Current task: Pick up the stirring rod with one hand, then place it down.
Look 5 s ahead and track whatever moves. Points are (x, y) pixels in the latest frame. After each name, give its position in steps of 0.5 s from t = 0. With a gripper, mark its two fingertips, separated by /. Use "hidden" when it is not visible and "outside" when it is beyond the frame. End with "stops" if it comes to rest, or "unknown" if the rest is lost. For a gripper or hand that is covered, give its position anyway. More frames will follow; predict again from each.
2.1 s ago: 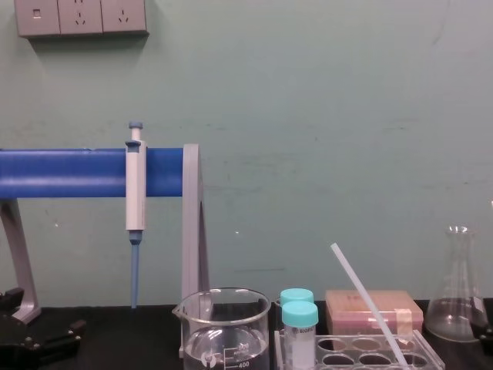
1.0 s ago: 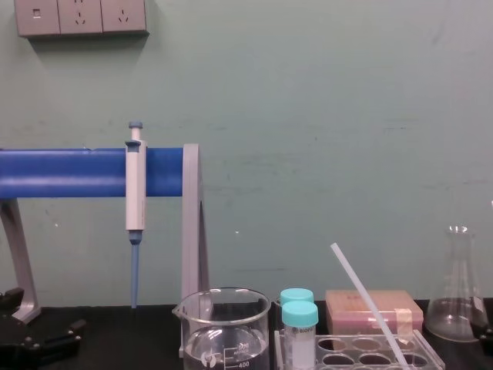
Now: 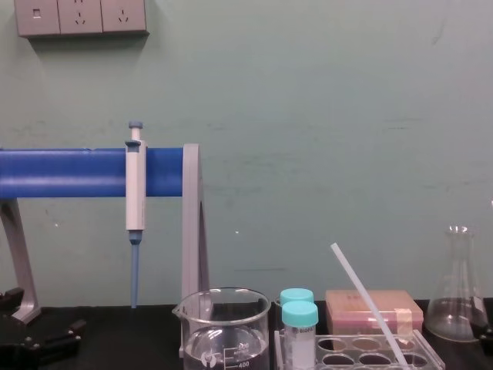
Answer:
white stirring rod: (380, 323) (380, 323) (380, 323) (380, 323) (380, 323) (380, 323) (380, 323) (380, 323) (380, 323) (379, 322) (379, 311)
right black gripper: (473, 328)/(491, 293) (442, 305)/(481, 264) (407, 288)/(455, 245) (367, 279)/(407, 240) (338, 281)/(374, 248) (318, 290)/(349, 266) (316, 293)/(347, 271) (317, 292)/(345, 273) (324, 287)/(339, 276) (330, 284)/(337, 279) (334, 270)/(339, 266)

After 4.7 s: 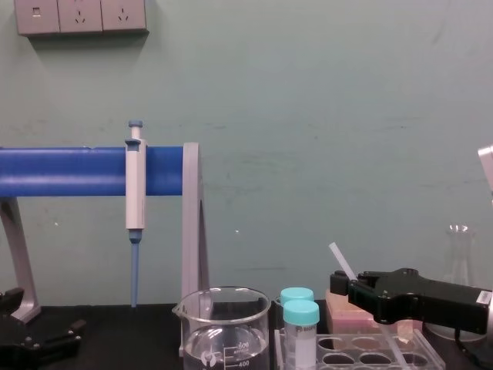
white stirring rod: (379, 322) (380, 304) (384, 251) (396, 241) (405, 244) stops
right black gripper: (333, 284)/(337, 280) (335, 261)/(340, 257) (336, 202)/(341, 197) (357, 188)/(364, 182) (369, 190)/(377, 183) stops

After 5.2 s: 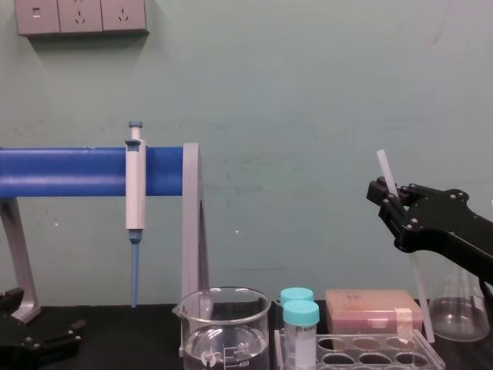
white stirring rod: (406, 247) (406, 247) (398, 245) (386, 245) (385, 259) (385, 279) (386, 296) (389, 307) (387, 313) (381, 321) (380, 323)
right black gripper: (371, 192)/(378, 186) (371, 192)/(378, 186) (362, 190)/(369, 184) (349, 189)/(357, 183) (348, 202)/(356, 197) (348, 224)/(355, 218) (349, 243)/(356, 238) (350, 255)/(357, 250) (347, 259)/(358, 252) (339, 260)/(361, 248) (331, 265)/(369, 245)

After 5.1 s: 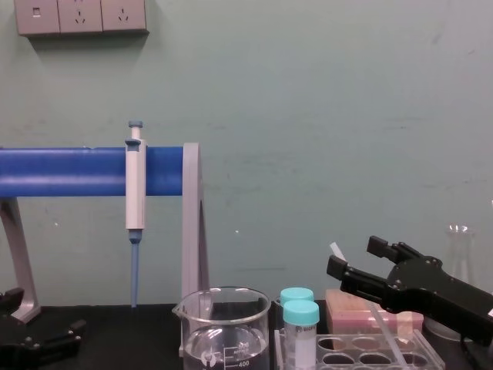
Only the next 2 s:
right black gripper: (330, 266)/(371, 244) (332, 256)/(375, 234) (357, 267)/(405, 250) (383, 279)/(435, 265) (403, 288)/(459, 277)

